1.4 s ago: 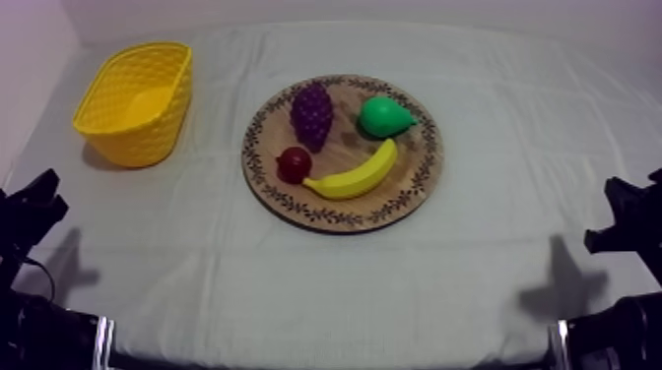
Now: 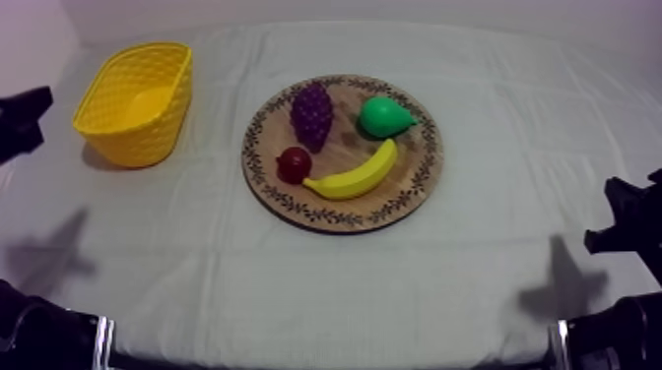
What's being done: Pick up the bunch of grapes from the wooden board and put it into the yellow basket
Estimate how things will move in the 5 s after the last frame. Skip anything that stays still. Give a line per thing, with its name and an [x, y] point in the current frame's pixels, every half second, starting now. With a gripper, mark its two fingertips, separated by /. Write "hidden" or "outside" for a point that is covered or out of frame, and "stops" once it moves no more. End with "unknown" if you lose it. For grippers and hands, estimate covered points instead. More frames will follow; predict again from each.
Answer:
robot's left gripper: [49, 113]/[50, 113] [91, 30]/[91, 30] [204, 25]/[204, 25] [276, 20]/[276, 20] [315, 14]/[316, 14] [305, 38]/[306, 38] [277, 49]/[338, 49] [271, 71]/[336, 73] [280, 101]/[338, 106] [288, 111]/[341, 117] [294, 113]/[338, 116]

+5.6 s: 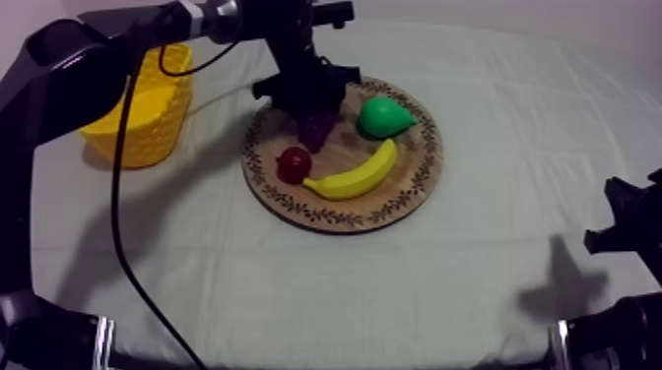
purple grape bunch: [317, 118] [286, 90] [241, 82] [176, 84] [125, 78] [122, 72] [133, 91] [136, 95] [149, 95] [157, 103] [149, 111]
robot's left gripper: [293, 115]/[334, 117] [266, 94]/[309, 95] [226, 78]/[273, 78] [161, 74]/[206, 69] [95, 79]/[135, 68] [105, 66]/[143, 61] [121, 92]/[156, 90] [122, 94]/[158, 90] [133, 95]/[168, 90] [133, 95]/[179, 94] [123, 85]/[168, 84]

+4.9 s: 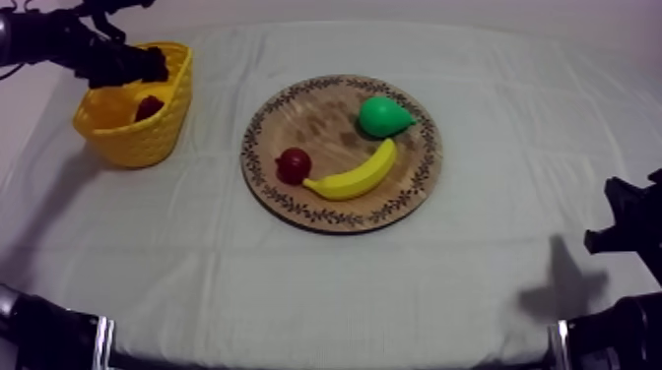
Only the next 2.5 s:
robot's left gripper: [126, 89]/[173, 89] [90, 97]/[128, 93] [51, 185]/[78, 181] [49, 184]/[55, 183] [53, 186]/[53, 186] [59, 191]/[59, 191]

